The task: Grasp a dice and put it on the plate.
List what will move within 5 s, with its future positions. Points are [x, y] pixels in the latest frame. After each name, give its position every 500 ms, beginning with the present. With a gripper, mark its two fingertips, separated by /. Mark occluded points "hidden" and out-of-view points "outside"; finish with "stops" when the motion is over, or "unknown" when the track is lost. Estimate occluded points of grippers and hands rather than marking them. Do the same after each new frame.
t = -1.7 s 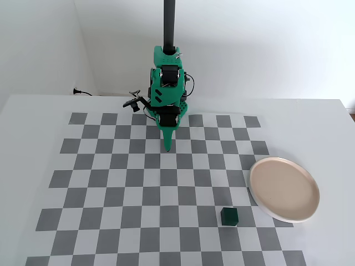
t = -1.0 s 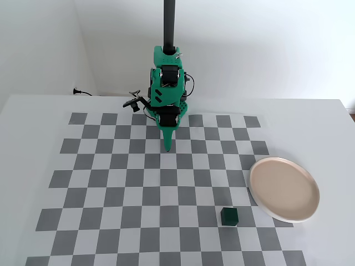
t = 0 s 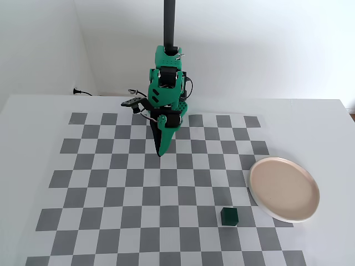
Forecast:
gripper: [160, 157]/[160, 157] [160, 162]/[160, 162] [159, 164]/[172, 165] [166, 164]/[185, 164] [179, 169]/[201, 167] [206, 173]/[230, 167] [219, 181]/[243, 173] [222, 198]/[247, 190] [224, 206]/[248, 197] [223, 213]/[247, 205] [224, 221]/[247, 213]

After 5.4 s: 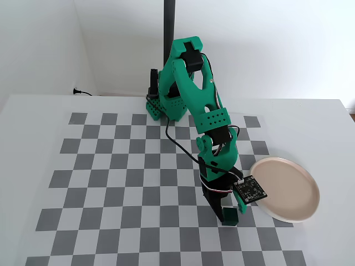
gripper: [224, 221]/[242, 215] [225, 222]/[233, 219] [225, 221]/[225, 221] [223, 222]/[233, 219] [222, 222]/[241, 216] [221, 217]/[241, 211] [228, 216]/[249, 209] [233, 215]/[255, 206] [234, 218]/[255, 209] [229, 220]/[250, 212] [226, 222]/[247, 214]

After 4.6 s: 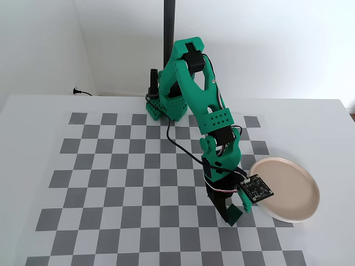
dark green cube dice: [232, 215] [232, 215] [232, 215] [231, 217] [228, 219] [239, 211] [257, 192] [280, 178] [298, 179] [296, 182] [291, 178]
gripper: [229, 221]/[249, 213] [225, 222]/[245, 214] [224, 223]/[244, 215] [224, 223]/[234, 219] [223, 223]/[233, 220] [229, 220]/[240, 216] [247, 198]/[257, 192] [275, 183]/[284, 177] [293, 186]/[300, 179] [295, 192]/[307, 181] [291, 190]/[303, 179]

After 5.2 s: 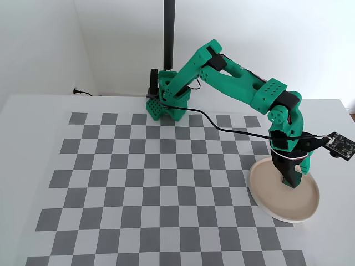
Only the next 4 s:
gripper: [295, 185]/[306, 175] [280, 176]/[280, 176] [249, 167]/[249, 167] [211, 162]/[211, 162] [197, 160]/[197, 160] [187, 159]/[187, 159] [180, 160]/[180, 160] [174, 163]/[175, 163] [163, 162]/[163, 162]

